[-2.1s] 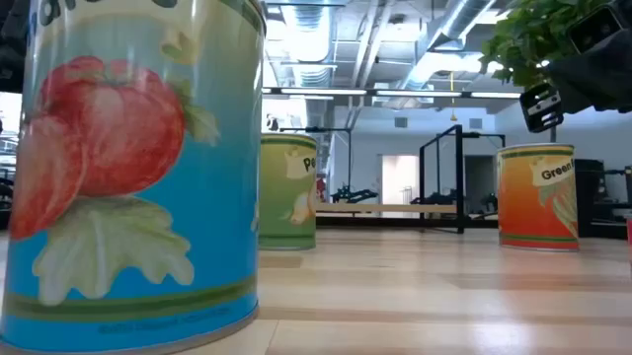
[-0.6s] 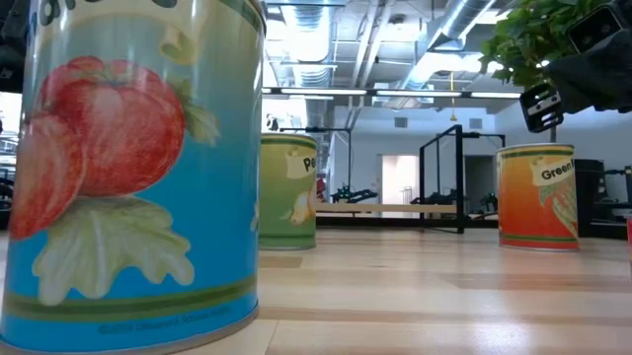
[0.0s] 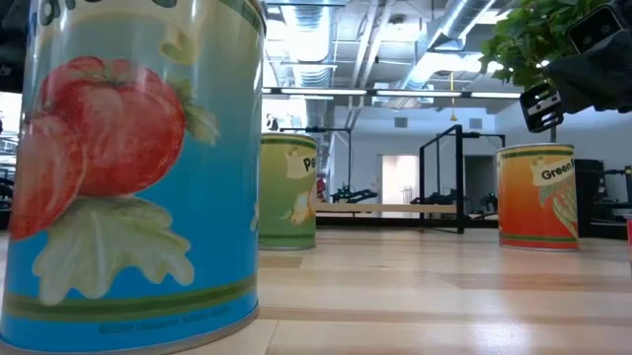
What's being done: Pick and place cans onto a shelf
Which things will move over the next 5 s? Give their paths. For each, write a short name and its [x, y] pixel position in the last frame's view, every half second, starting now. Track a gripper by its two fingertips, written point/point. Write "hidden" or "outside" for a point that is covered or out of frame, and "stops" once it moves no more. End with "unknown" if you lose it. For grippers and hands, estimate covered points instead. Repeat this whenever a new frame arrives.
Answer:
robot's left gripper: [157, 87]/[157, 87] [167, 95]/[167, 95] [168, 96]/[168, 96] [167, 95]/[167, 95] [168, 66]/[168, 66] [168, 57]/[168, 57] [158, 4]/[158, 4] outside [250, 18]/[250, 18] [308, 88]/[308, 81] [282, 124]/[281, 113]
robot's right gripper: [553, 69]/[547, 73] [549, 71]/[543, 74] [550, 52]/[543, 56] [537, 3]/[532, 10] outside outside outside outside outside outside outside

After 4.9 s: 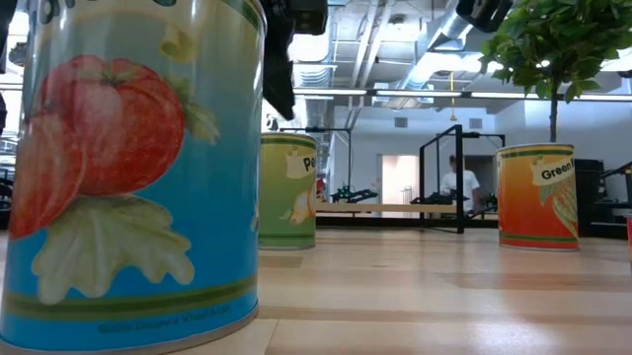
green pears can: [279, 192] [279, 192] [287, 190] [285, 190] [271, 188] [291, 143] [269, 159] [266, 165] [263, 172] stops
robot's left gripper: [291, 119]/[291, 107] [276, 138]/[274, 131] [273, 158]/[273, 153] [270, 156]/[270, 152] [273, 142]/[273, 142] [289, 108]/[289, 108] [266, 132]/[266, 132] [260, 145]/[260, 145] [261, 148]/[261, 148] [261, 147]/[263, 147] [272, 134]/[271, 133]

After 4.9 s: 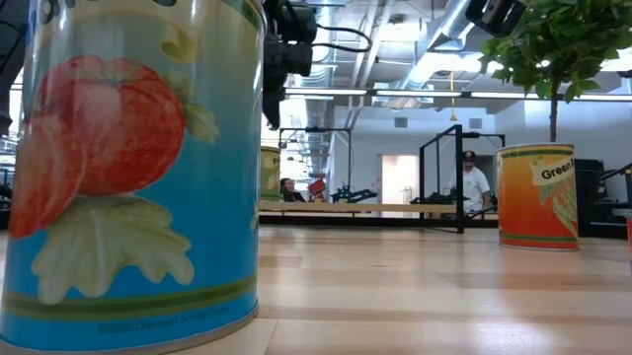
robot's left gripper: [278, 129]/[277, 126] [261, 152]/[260, 152] [264, 157]/[263, 158] [254, 159]/[254, 160] [251, 139]/[252, 138] [250, 21]/[246, 7] outside outside [168, 60]/[157, 19] [169, 90]/[158, 63] [162, 88]/[150, 62]

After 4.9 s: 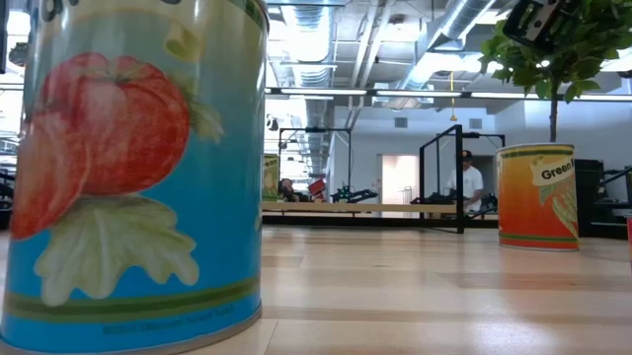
blue tomatoes can: [140, 159] [101, 140] [237, 103] [290, 129] [275, 148] [267, 153] [261, 157] [260, 160] [257, 163] [252, 169] [256, 170]
robot's left gripper: [167, 90]/[156, 63] [160, 76]/[160, 75] [241, 42]/[241, 42] [291, 91]/[291, 91] [278, 119]/[278, 119] [269, 126]/[269, 126] [264, 133]/[264, 133] [263, 133]/[263, 133] [263, 134]/[263, 134] [256, 142]/[256, 142] [259, 143]/[259, 143]

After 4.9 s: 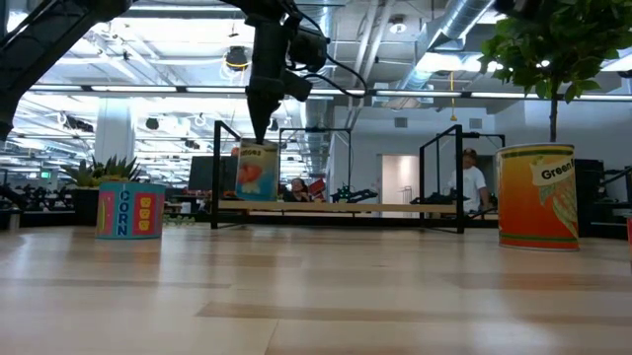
orange green beans can: [537, 197] [537, 197] [537, 197] [537, 197] [537, 197] [537, 197] [537, 197] [537, 197] [436, 197] [335, 196] [334, 196]
robot's left gripper: [260, 142]/[260, 142] [258, 144]/[258, 143] [257, 143]/[258, 143] [280, 135]/[281, 133] [365, 82]/[365, 77] [305, 92]/[305, 92] [254, 81]/[254, 81] [241, 81]/[241, 81] stops
robot's right gripper: outside outside outside outside outside outside outside outside [515, 176]/[517, 176] [502, 91]/[503, 92] outside

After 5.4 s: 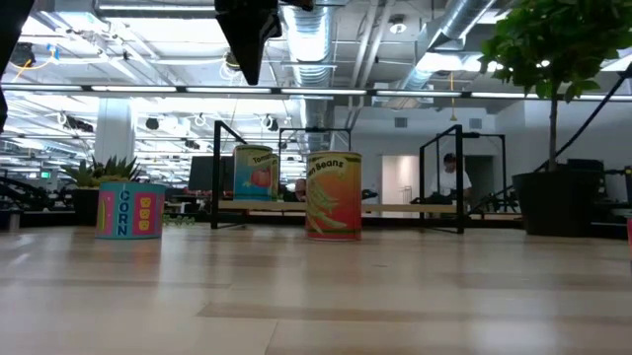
green soup can with smiling face: hidden hidden [466, 204] [451, 204] [404, 204] stops
robot's left gripper: [253, 85]/[253, 85] [254, 88]/[254, 88] [255, 88]/[255, 88] [253, 88]/[253, 88] [245, 89]/[245, 89] [241, 77]/[241, 77] [244, 76]/[244, 76] [243, 76]/[243, 76] [285, 70]/[285, 70] [331, 116]/[332, 114] [322, 164]/[324, 163]
robot's right gripper: outside outside [532, 145]/[534, 145] [486, 190]/[488, 189] [437, 162]/[439, 162] [487, 24]/[488, 25] [457, 80]/[457, 82] [447, 64]/[446, 65] [485, 55]/[484, 57] [505, 57]/[503, 59] [505, 62]/[504, 64]

